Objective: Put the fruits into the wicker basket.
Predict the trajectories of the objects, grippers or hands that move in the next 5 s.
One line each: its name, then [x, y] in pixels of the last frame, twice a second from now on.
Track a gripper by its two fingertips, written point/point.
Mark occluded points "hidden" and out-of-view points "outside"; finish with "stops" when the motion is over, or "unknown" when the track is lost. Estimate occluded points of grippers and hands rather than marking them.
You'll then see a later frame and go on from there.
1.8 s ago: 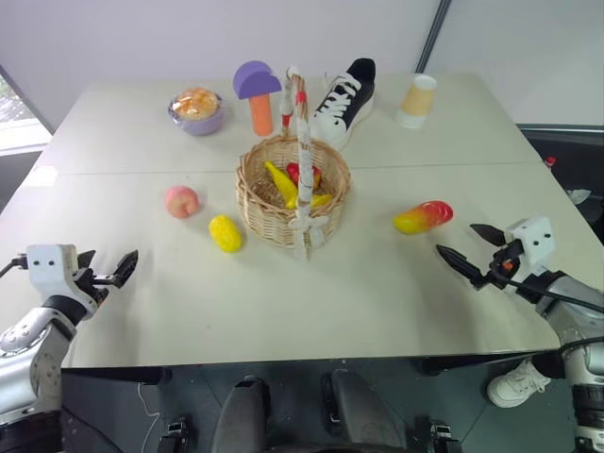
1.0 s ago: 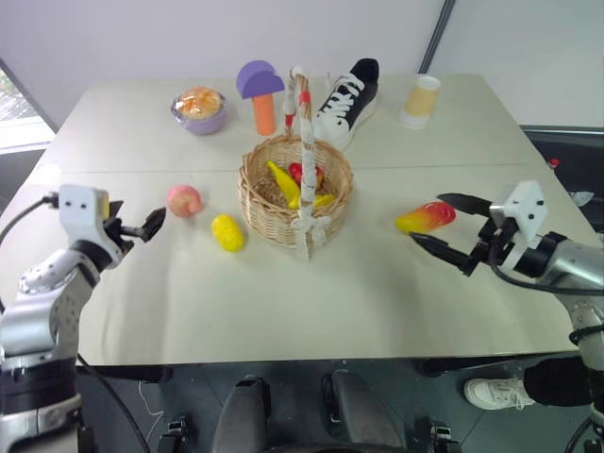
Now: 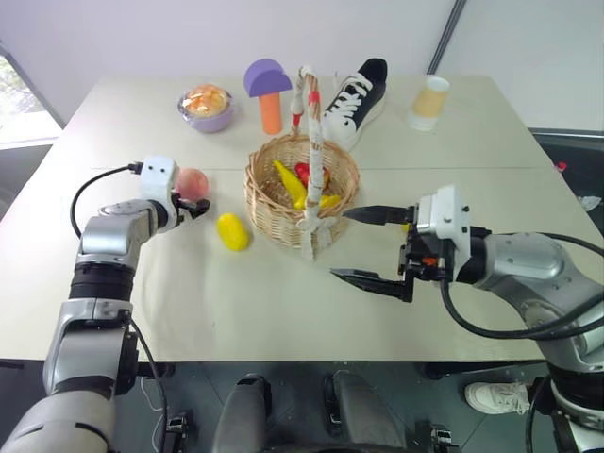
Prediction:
pink peach: [192, 185] [210, 180] [213, 183] [218, 186] [221, 184] [203, 163] [242, 155] [271, 176] [268, 188] stops
yellow lemon: [228, 232] [228, 232] [228, 232] [228, 232] [228, 232] [228, 232] [228, 232] [228, 232] [228, 232] [228, 232] [207, 218]
left gripper: [172, 193]/[209, 202] [179, 191]/[194, 193] [182, 181]/[209, 186] [189, 175]/[225, 181] [202, 176]/[233, 183] [183, 155]/[215, 163] [226, 138]/[258, 158] [209, 152]/[242, 173] [181, 201]/[221, 209] [203, 225]/[238, 228] [195, 211]/[219, 216]
right gripper: [342, 214]/[329, 271] [336, 218]/[326, 276] [332, 216]/[322, 275] [329, 214]/[319, 273] [329, 213]/[318, 271] [329, 211]/[317, 269] [331, 209]/[319, 266] [335, 209]/[323, 266] [334, 210]/[323, 267] [329, 208]/[320, 266] [327, 207]/[317, 265]

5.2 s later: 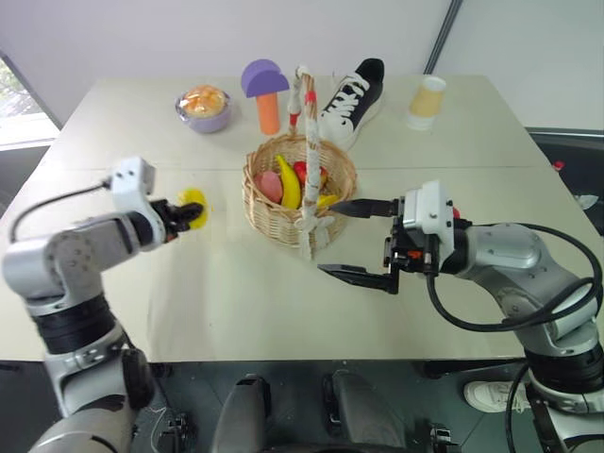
pink peach: [268, 188] [268, 188] [268, 188] [268, 188] [268, 188] [268, 188] [268, 188] [268, 188] [268, 188] [312, 172] [494, 159]
yellow lemon: [193, 209] [231, 184] [283, 186] [303, 187] [303, 187] [303, 187] [303, 187] [303, 187] [303, 187] [349, 167] hidden
red and yellow mango: [425, 217] [425, 217] [425, 217] [425, 216] [393, 188] [335, 153] [311, 157] [288, 160] [288, 160] [338, 136] [550, 144]
wicker basket: [297, 189] [297, 189] [297, 189] [297, 189] [297, 189] [297, 189] [297, 189] [297, 189] [297, 189] [347, 166] [518, 171]
yellow bananas: [293, 191] [293, 191] [293, 191] [293, 191] [293, 191] [293, 191] [293, 191] [293, 191] [293, 191] [335, 175] [515, 162]
left gripper: [182, 203]/[203, 208] [206, 187]/[229, 202] [242, 192]/[264, 223] [268, 203]/[289, 244] [251, 197]/[275, 234] [230, 190]/[255, 222] [230, 188]/[256, 219] [231, 187]/[258, 216] [222, 195]/[249, 220] [231, 191]/[260, 215] [258, 182]/[283, 209]
right gripper: [327, 207]/[317, 265] [364, 204]/[353, 257] [409, 200]/[399, 246] [421, 196]/[419, 234] [389, 176]/[387, 203] [343, 143]/[334, 175] [347, 155]/[331, 193] [350, 166]/[328, 210] [310, 167]/[286, 185] [361, 159]/[346, 163] [520, 138]/[510, 138]

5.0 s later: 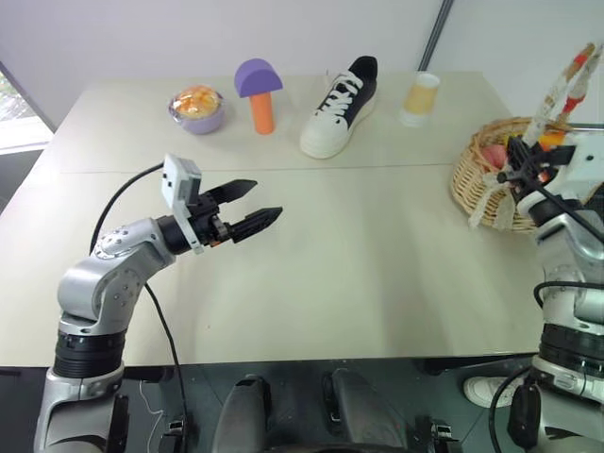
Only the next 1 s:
pink peach: [494, 159] [494, 167] [477, 163]
yellow lemon: hidden [524, 192] [509, 185]
red and yellow mango: [550, 144] [555, 175] [529, 163]
wicker basket: [518, 171] [519, 186] [507, 176]
yellow bananas: [515, 162] [512, 176] [495, 169]
small red fruit: hidden [547, 191] [532, 179]
left gripper: [258, 182]/[283, 209] [248, 182]/[273, 206] [192, 217]/[222, 231]
right gripper: [520, 138]/[510, 138] [533, 147]/[527, 150] [444, 195]/[408, 226]

